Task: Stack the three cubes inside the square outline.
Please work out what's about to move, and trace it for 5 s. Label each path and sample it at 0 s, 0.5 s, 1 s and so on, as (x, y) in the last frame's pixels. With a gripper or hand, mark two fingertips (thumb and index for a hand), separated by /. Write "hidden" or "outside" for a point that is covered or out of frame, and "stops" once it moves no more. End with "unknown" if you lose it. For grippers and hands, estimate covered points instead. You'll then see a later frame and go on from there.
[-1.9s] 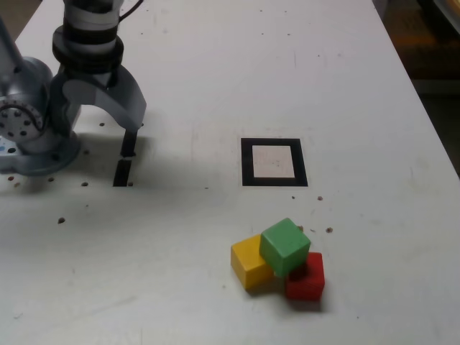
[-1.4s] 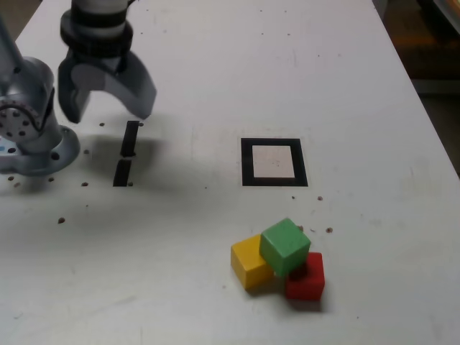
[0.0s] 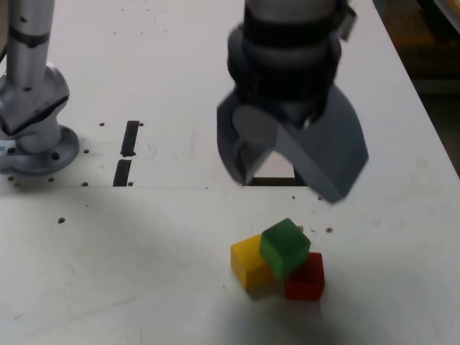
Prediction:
green cube: (285, 247) (285, 247) (285, 247) (275, 238) (263, 226) (250, 214) (196, 160) (174, 156) (164, 168) (158, 175) (158, 175)
gripper: (340, 209)/(257, 166) (298, 247)/(233, 199) (310, 279)/(251, 232) (277, 251)/(254, 232) (268, 245)/(254, 233) (259, 235)/(247, 225) (202, 159)/(189, 152) (157, 170)/(145, 165) (193, 189)/(141, 176) (201, 146)/(132, 133) (239, 165)/(164, 139)

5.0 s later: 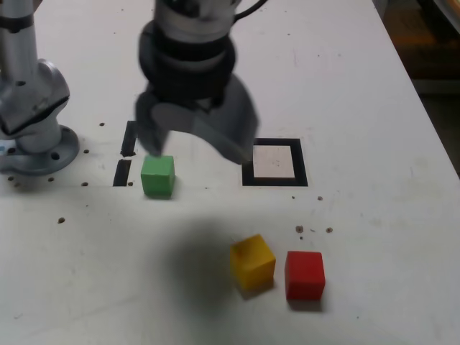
yellow cube: (253, 262) (253, 262) (253, 262) (253, 262) (253, 262) (253, 262) (241, 245) (238, 241) stops
red cube: (305, 275) (305, 275) (305, 275) (305, 275) hidden hidden (305, 275) (305, 275) (301, 274) (302, 198) (281, 151)
gripper: (239, 165)/(164, 139) (353, 233)/(266, 202) (378, 280)/(283, 263) (351, 318)/(262, 301) (355, 312)/(272, 296) (351, 312)/(273, 295) (337, 306)/(264, 288) (319, 293)/(272, 282) (302, 285)/(280, 280) (304, 216)/(286, 212) (269, 143)/(256, 139)

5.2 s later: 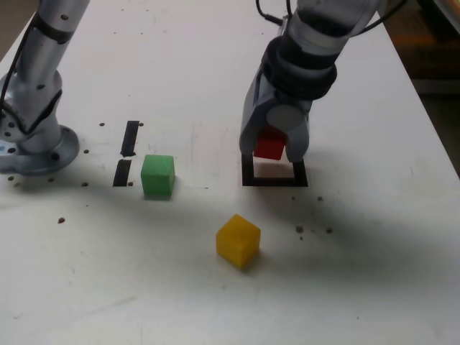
yellow cube: (238, 241) (238, 241) (238, 241) (238, 241) (238, 241) (238, 241) (238, 241) (240, 243) (237, 226) (242, 200) (254, 172)
red cube: (271, 141) (268, 136) (274, 148) (273, 153) (273, 153) hidden hidden hidden hidden hidden hidden
gripper: (267, 150)/(255, 146) (261, 143)/(250, 141) (273, 157)/(261, 156) (310, 164)/(251, 155) (324, 155)/(254, 130) (276, 237)/(213, 186) (269, 276)/(212, 226) (244, 257)/(225, 240) (235, 251)/(223, 240) (230, 165)/(221, 161) (257, 117)/(250, 116)

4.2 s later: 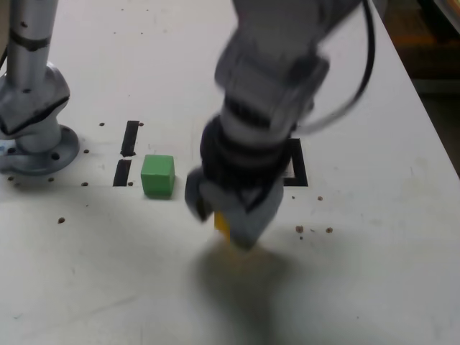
green cube: (158, 175) (158, 175) (158, 175) (158, 175) (158, 175) (158, 175) (158, 175) (158, 175) (158, 175) (159, 175) (169, 165)
yellow cube: (235, 216) (247, 187) (259, 158) (272, 129) stops
hand on the right: outside outside outside outside (342, 28)/(307, 72) (308, 27)/(260, 74) outside outside outside outside outside
gripper: (231, 228)/(221, 220) (252, 128)/(245, 127) (260, 118)/(253, 117) (264, 136)/(258, 135) (285, 144)/(257, 140) (317, 133)/(252, 126) (303, 114)/(233, 107) (237, 155)/(165, 134) (194, 202)/(128, 179) (173, 209)/(132, 195) (159, 189)/(150, 186)

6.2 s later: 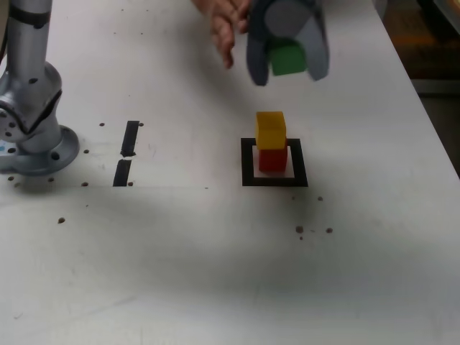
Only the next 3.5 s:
green cube: (286, 54) (269, 75) (264, 88) (264, 99) (267, 108) (269, 112) stops
hand on the left: (248, 7)/(243, 29) (249, 12)/(244, 29) (227, 9)/(225, 26) (211, 6)/(210, 24) outside outside outside outside
gripper: (272, 76)/(271, 76) (250, 95)/(247, 95) (251, 110)/(249, 109) (252, 119)/(250, 119) (273, 136)/(251, 131) (310, 141)/(245, 125) (251, 98)/(180, 83) (185, 121)/(118, 112)

